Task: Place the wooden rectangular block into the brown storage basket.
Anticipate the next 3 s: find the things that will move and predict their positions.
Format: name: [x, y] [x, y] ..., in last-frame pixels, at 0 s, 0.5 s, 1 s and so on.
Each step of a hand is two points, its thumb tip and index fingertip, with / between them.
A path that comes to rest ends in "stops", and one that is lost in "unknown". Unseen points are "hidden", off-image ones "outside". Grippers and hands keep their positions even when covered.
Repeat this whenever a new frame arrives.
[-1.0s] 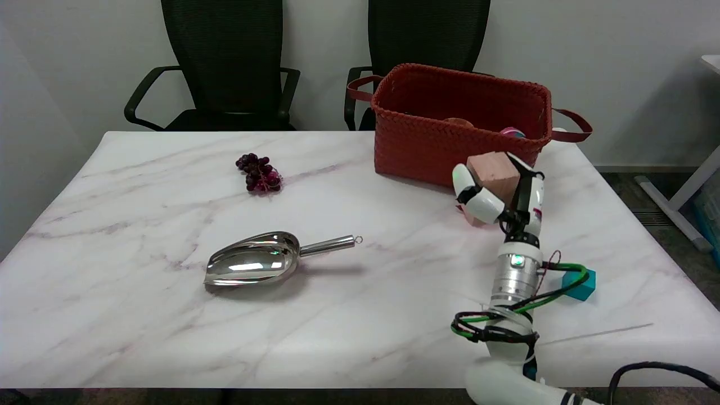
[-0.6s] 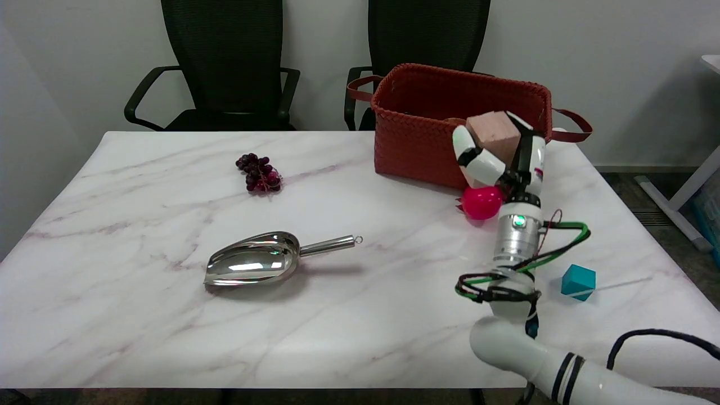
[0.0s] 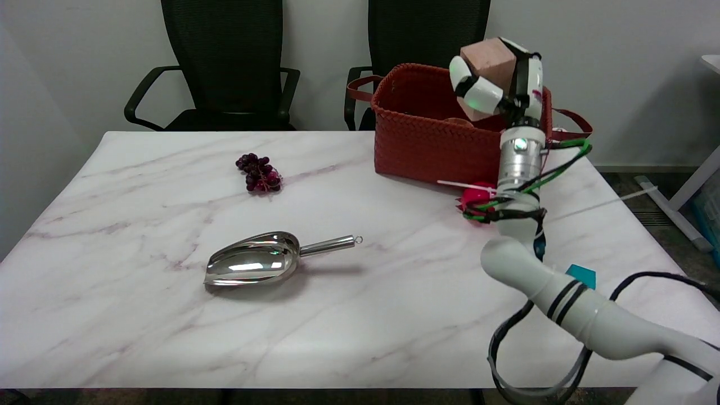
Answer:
wooden rectangular block: [486, 78] [474, 60] [469, 76] [468, 95] [463, 111] [453, 125] [450, 129]
white and pink carton: hidden hidden [486, 280] [425, 252] [408, 237] [429, 237] [436, 237]
white five-fingered robot hand: [457, 61]/[501, 39] [445, 49]/[485, 24] [441, 73]/[473, 46] [443, 97]/[471, 69] [443, 104]/[479, 66] [441, 101]/[488, 50] [450, 93]/[501, 25]
human hand: outside outside [533, 275]/[483, 309] [494, 292]/[464, 315] [493, 294]/[471, 310] [522, 284]/[497, 299] outside

